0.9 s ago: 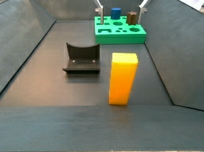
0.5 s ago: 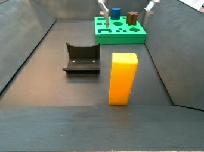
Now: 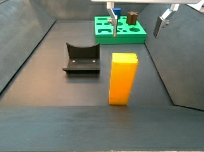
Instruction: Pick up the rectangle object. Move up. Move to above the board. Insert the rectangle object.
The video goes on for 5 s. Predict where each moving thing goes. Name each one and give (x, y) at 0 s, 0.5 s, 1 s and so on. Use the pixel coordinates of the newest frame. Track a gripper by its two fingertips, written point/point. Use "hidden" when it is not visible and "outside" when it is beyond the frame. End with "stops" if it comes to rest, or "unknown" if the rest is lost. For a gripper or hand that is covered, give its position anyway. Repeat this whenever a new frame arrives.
yellow rectangular block: (123, 77) (123, 77) (123, 77) (123, 77) (123, 76) (122, 73) (123, 62) (127, 34) (127, 17) (128, 0) hidden
gripper: (117, 35)/(152, 36) (110, 47)/(149, 49) (108, 61)/(145, 63) (105, 75)/(140, 76) (115, 73)/(130, 74) (114, 70)/(130, 70) (114, 59)/(131, 59) (118, 31)/(135, 31) outside outside outside

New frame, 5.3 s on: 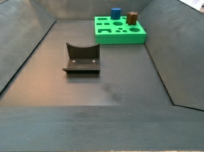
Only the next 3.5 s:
yellow rectangular block: hidden hidden hidden (105, 0) (102, 0) (103, 1) (105, 4) (103, 5)
gripper: outside outside outside outside outside outside outside/(109, 0) (100, 7)/(107, 7)

